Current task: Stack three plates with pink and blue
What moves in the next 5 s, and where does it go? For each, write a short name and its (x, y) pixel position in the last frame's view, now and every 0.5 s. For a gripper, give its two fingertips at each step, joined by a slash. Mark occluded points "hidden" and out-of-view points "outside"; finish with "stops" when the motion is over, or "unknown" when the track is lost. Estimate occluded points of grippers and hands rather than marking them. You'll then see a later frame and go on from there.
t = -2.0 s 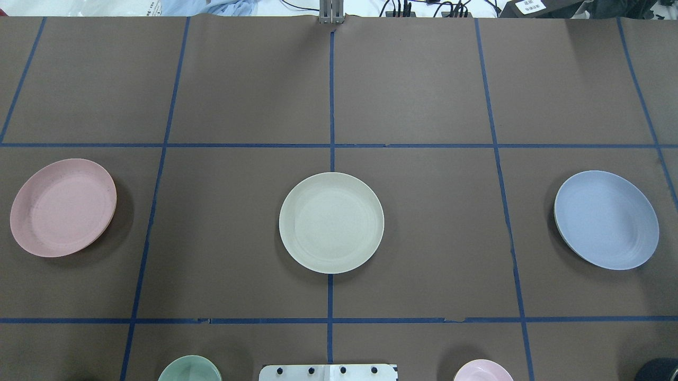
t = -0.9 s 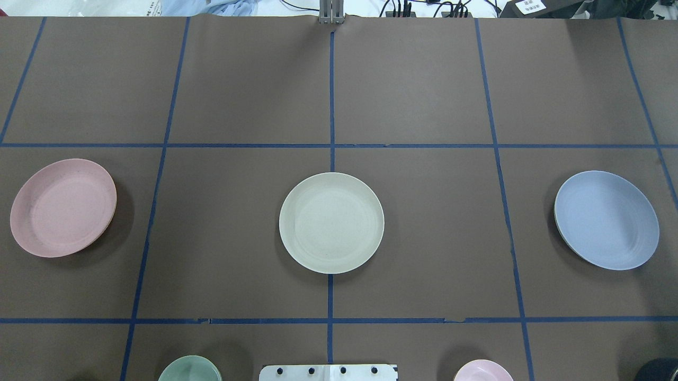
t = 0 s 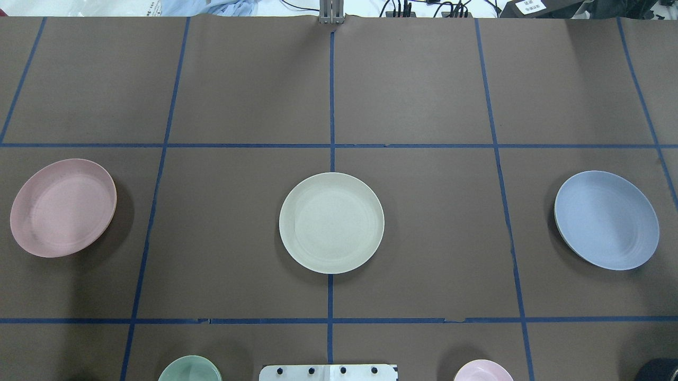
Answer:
pink plate: (64, 207) (64, 207) (64, 207) (72, 212) (84, 218) (136, 179) (195, 186) (256, 198) (316, 210) (330, 216) (330, 219)
robot's left gripper: outside outside/(11, 185) (3, 198)/(33, 202) (24, 203)/(27, 203) (39, 203)/(40, 203) (83, 165)/(85, 165) (186, 155)/(188, 155) (260, 191)/(261, 191) (276, 204)/(277, 204) (274, 209)/(279, 208) (229, 182)/(265, 187)

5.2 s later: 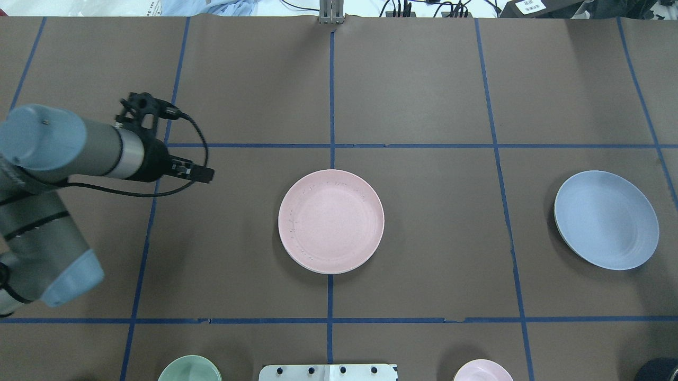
blue plate: (606, 220) (606, 220) (606, 220) (606, 220) (605, 220) (570, 202) (523, 179) (466, 161) (382, 182) (328, 221) (328, 227)
robot's left gripper: (168, 161)/(204, 173) (32, 126)/(65, 152) (9, 123)/(43, 151) (8, 123)/(43, 151) (8, 123)/(43, 151) (8, 123)/(42, 150) outside outside outside outside outside
robot's right gripper: outside outside (652, 223)/outside (642, 225)/(660, 222) (638, 224)/(652, 221) (635, 216)/(638, 215) (590, 182)/(592, 181) (511, 152)/(512, 152) (427, 176)/(429, 177) (378, 216)/(380, 216) (379, 219)/(381, 219)

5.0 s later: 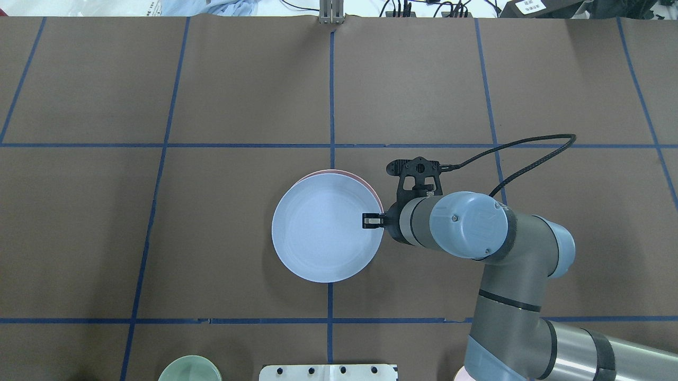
robot's right gripper: (379, 219)/(381, 219) (378, 213)/(387, 213) (385, 187)/(423, 186) (483, 122)/(523, 111) (616, 114)/(653, 97) outside outside outside outside outside outside

